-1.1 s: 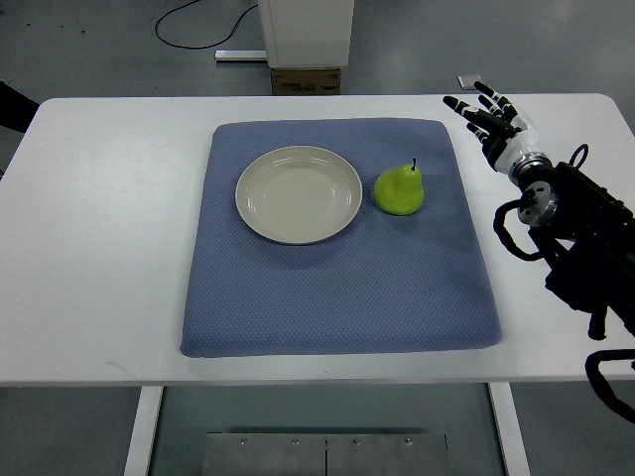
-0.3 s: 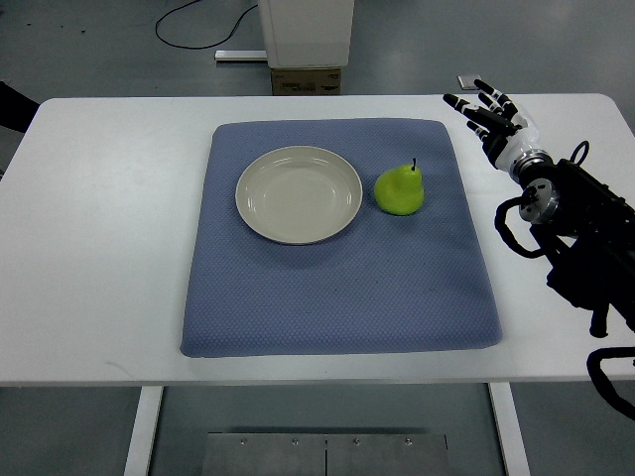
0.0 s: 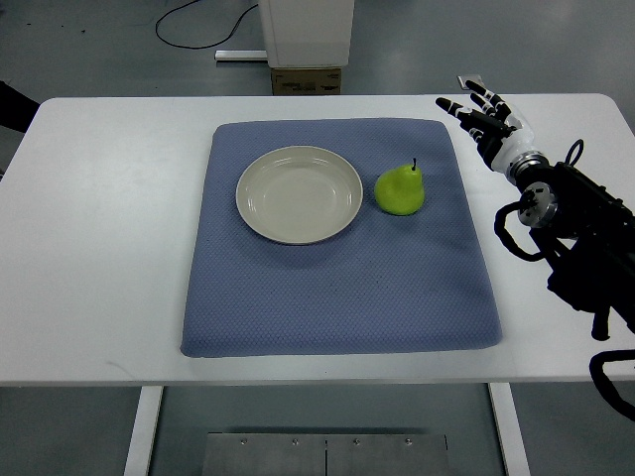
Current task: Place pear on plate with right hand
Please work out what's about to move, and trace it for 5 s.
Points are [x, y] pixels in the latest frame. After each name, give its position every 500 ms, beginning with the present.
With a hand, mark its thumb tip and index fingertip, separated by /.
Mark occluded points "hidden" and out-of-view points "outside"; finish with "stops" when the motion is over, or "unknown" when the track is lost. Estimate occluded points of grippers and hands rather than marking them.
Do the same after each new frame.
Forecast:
green pear: [400, 189] [400, 189] [400, 189] [400, 189] [400, 189] [400, 189] [400, 189] [400, 189] [400, 189] [395, 179] [376, 154]
five-fingered robot hand: [437, 101]/[466, 82] [430, 113]/[460, 89] [429, 111]/[455, 70] [414, 138]/[434, 90] [400, 166]/[412, 110] [392, 186]/[400, 127] [390, 201]/[394, 141] [388, 211]/[390, 151] [387, 212]/[389, 156] [380, 201]/[382, 152] [362, 176]/[364, 126]

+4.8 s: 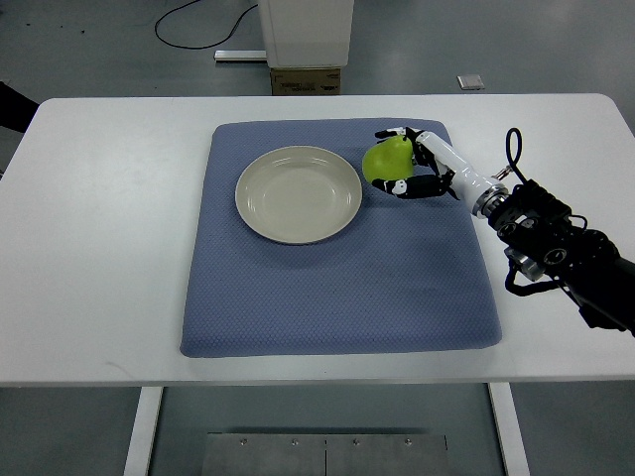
green pear: [388, 162] [358, 142] [329, 122] [310, 121] [307, 148] [304, 175] [278, 201] [288, 215] stops
five-fingered robot hand: [373, 182]/[376, 135] [343, 165]/[344, 113] [314, 147]/[313, 91] [295, 146]/[293, 89] [292, 172]/[290, 117] [290, 199]/[287, 145] [294, 213]/[289, 149] [304, 206]/[300, 138] [324, 177]/[327, 112] [374, 129]/[393, 72] [418, 121]/[443, 85]

